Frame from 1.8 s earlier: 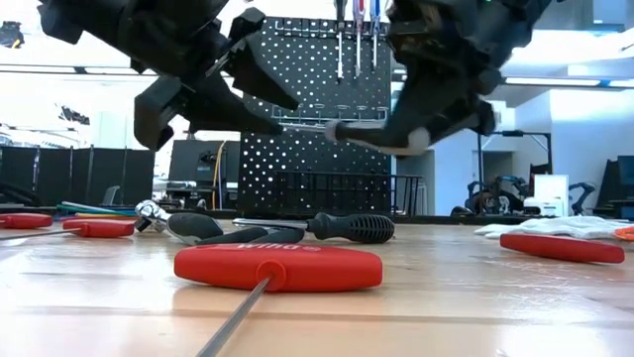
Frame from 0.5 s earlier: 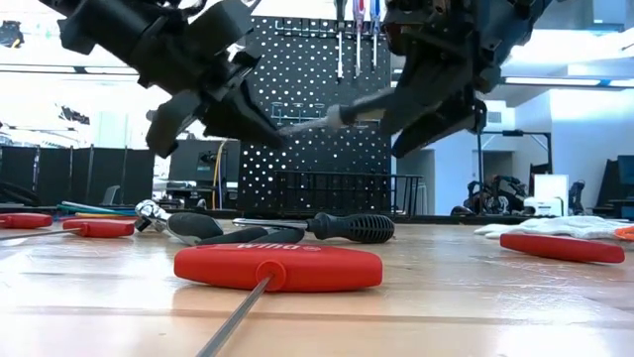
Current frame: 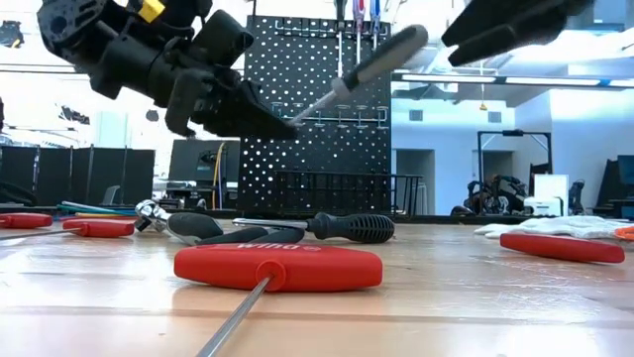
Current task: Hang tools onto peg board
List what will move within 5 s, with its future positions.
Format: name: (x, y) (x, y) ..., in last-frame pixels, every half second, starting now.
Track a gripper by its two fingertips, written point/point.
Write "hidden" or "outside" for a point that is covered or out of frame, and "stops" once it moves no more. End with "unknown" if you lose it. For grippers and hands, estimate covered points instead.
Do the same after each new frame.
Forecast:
black and gray screwdriver: (361, 76) hidden hidden hidden hidden (284, 27) (268, 23) (266, 22) (244, 17) (236, 16) (236, 18)
right gripper: (444, 41)/(451, 62) (333, 18)/(339, 30) outside outside (281, 35)/(279, 41) (280, 38)/(285, 45) (259, 20)/(265, 28) (255, 16)/(261, 24) (241, 52)/(260, 63) (226, 67)/(244, 74) (230, 68)/(240, 75)

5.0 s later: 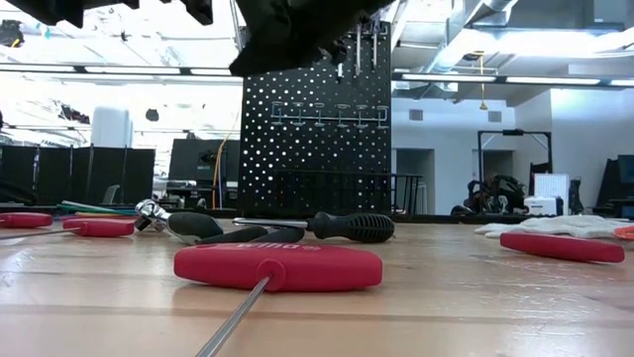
black and gray screwdriver: (236, 18) hidden (321, 12) (325, 13) (324, 15) (323, 17) (325, 19) (324, 26) stops
left gripper: outside (205, 16)/(203, 3) (204, 17)/(201, 5) (205, 18)/(202, 5) (205, 16)/(202, 3) (205, 18)/(202, 5) (205, 18)/(202, 5) (205, 18)/(202, 5) (205, 21)/(201, 8) (205, 22)/(199, 9) (220, 58)/(219, 52)
right gripper: (230, 68)/(240, 75) (271, 40)/(280, 47) (306, 37)/(314, 42) (317, 44)/(324, 48) (317, 50)/(324, 54) (312, 63)/(319, 68) (316, 68)/(323, 73) (318, 81)/(326, 87) (313, 76)/(326, 80) (321, 16)/(331, 21) (362, 202)/(350, 194)

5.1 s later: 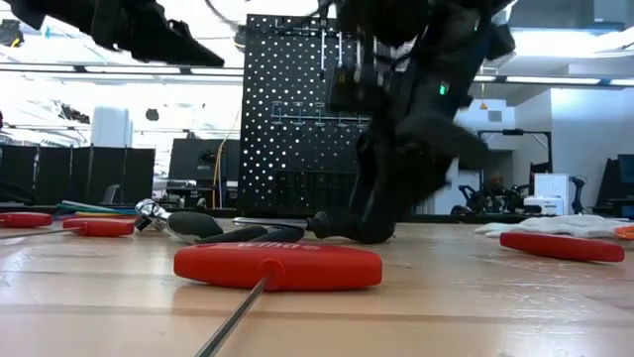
black ribbed-handle nut driver: (319, 227) (333, 218) (322, 164) (318, 165) (315, 166) (291, 142) (255, 100) (219, 59) (233, 76) (244, 88) (236, 37)
left gripper: (223, 65)/(223, 60) (211, 132)/(231, 131) (244, 148)/(261, 136) (251, 159)/(263, 150) (259, 171)/(266, 164) (256, 158)/(261, 152) (247, 128)/(251, 123) (238, 98)/(241, 93) (235, 103)/(237, 98) (236, 109)/(238, 103) (237, 61)/(239, 55)
right gripper: (371, 239)/(354, 228) (374, 234)/(367, 224) (349, 177)/(344, 169) (354, 179)/(348, 170) (360, 181)/(353, 172) outside outside outside (270, 21)/(275, 27) (301, 70)/(308, 75) (285, 44)/(282, 33)

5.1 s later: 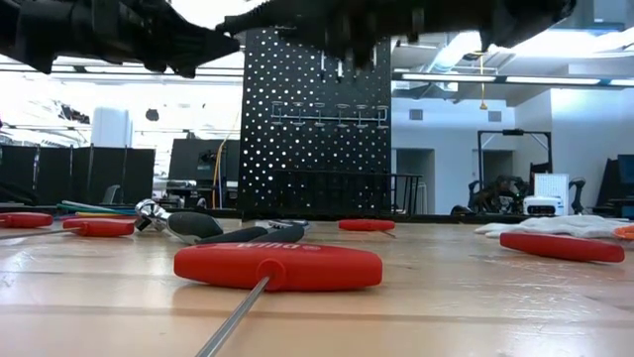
black ribbed-handle nut driver: (234, 24) (224, 24) (229, 87) (216, 203) (220, 224) (220, 224) (223, 224) (236, 210) (238, 163) stops
left gripper: (238, 50)/(239, 43) (234, 51)/(235, 45) (233, 85)/(235, 78) (226, 116)/(232, 109) (210, 148)/(228, 139) (194, 199)/(232, 186) (202, 221)/(248, 221) (201, 215)/(227, 213) (190, 177)/(207, 174) stops
right gripper: (278, 35)/(273, 19) (250, 17)/(254, 19) (273, 56)/(279, 62) (290, 83)/(298, 96) (289, 68)/(302, 98) (295, 43)/(313, 91) (356, 24)/(358, 88) (349, 48)/(354, 96) (285, 132)/(302, 149) (262, 157)/(270, 164) (260, 163)/(269, 173)

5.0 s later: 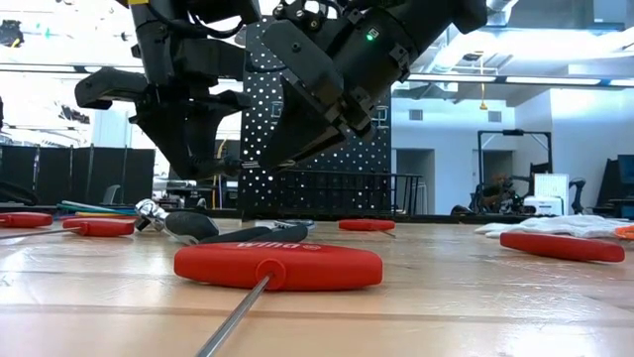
black ribbed-handle nut driver: (239, 167) (244, 169) (263, 211) hidden hidden hidden hidden hidden hidden (303, 10) (305, 19)
left gripper: (186, 178)/(205, 176) (187, 178)/(206, 176) (204, 184)/(222, 178) (210, 161)/(224, 157) (207, 147)/(215, 142) (203, 136)/(208, 130) (196, 136)/(209, 129) stops
right gripper: (260, 163)/(269, 173) (269, 171)/(277, 178) (302, 219)/(309, 224) outside outside outside (300, 24)/(307, 26) (299, 33)/(307, 35) (301, 26)/(309, 28) (301, 38)/(309, 40) (300, 72)/(309, 73)

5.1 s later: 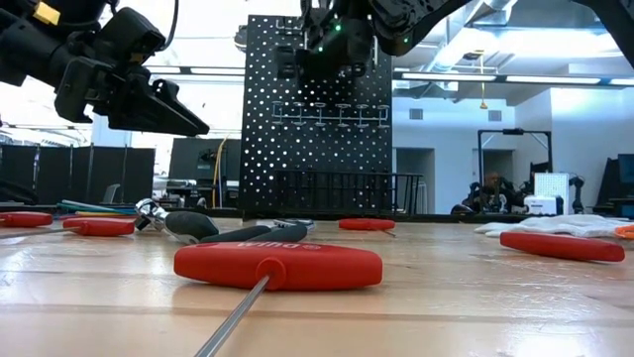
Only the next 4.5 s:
red T-handle hex key: (23, 220) (23, 220) (23, 220) (23, 220) (21, 220) (18, 220) (61, 220) stops
red T-handle hex key: (83, 229) (83, 229) (83, 229) (83, 229) (84, 229) (85, 229) (101, 230) stops
gray-handled screwdriver: hidden hidden hidden hidden hidden hidden (69, 220) (70, 220) (80, 219) (93, 218)
left gripper: (194, 137)/(209, 130) (193, 139)/(207, 133) (189, 143)/(204, 138) (123, 142)/(154, 142) (22, 157)/(65, 161) (0, 213)/(20, 210) (63, 180)/(93, 168) (59, 177)/(69, 173) (52, 228)/(62, 223) (68, 206)/(80, 203)
right gripper: (299, 79)/(309, 80) (278, 72)/(298, 73) (293, 80)/(301, 82) (312, 120)/(318, 127) (299, 127)/(306, 135) (286, 109)/(292, 117) stops

